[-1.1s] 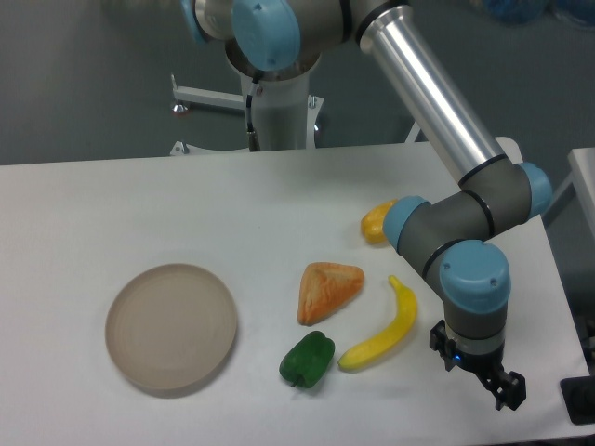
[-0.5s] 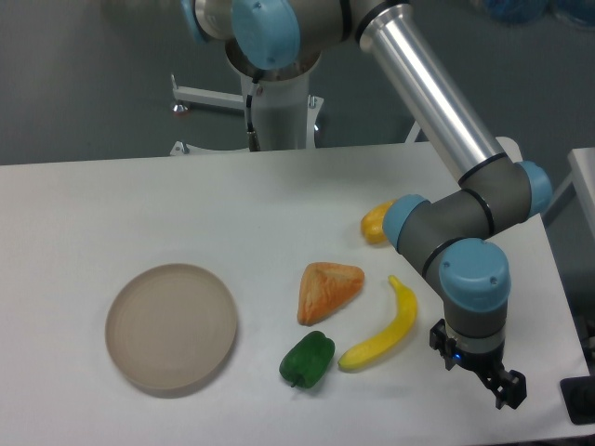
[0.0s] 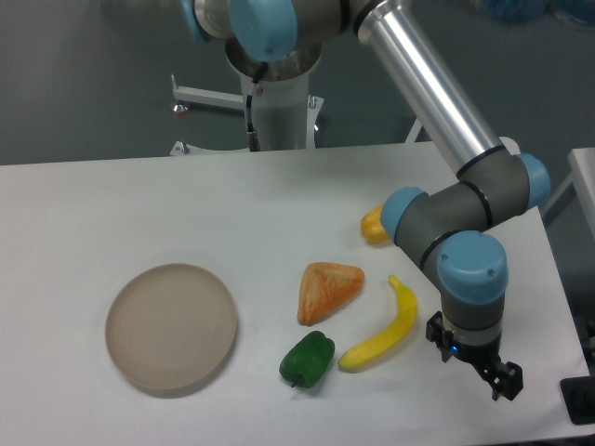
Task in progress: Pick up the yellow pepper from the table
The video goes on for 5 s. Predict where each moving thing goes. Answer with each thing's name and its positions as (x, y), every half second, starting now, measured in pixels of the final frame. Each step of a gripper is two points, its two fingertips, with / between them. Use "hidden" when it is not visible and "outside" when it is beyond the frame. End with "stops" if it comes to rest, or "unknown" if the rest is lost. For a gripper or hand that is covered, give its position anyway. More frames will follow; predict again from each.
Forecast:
yellow pepper: (386, 223) (386, 223) (386, 223) (386, 223) (386, 223) (386, 223) (393, 231) (408, 244) (438, 282) (451, 304) (454, 308)
gripper: (498, 394)/(450, 359) (488, 348)/(443, 314) (458, 268)/(425, 230) (429, 233)/(400, 197) (412, 226)/(385, 191) (409, 228)/(381, 193) (404, 223)/(389, 204) (421, 234)/(406, 217) (459, 283)/(442, 266) (472, 302)/(453, 284) (475, 306)/(456, 288)

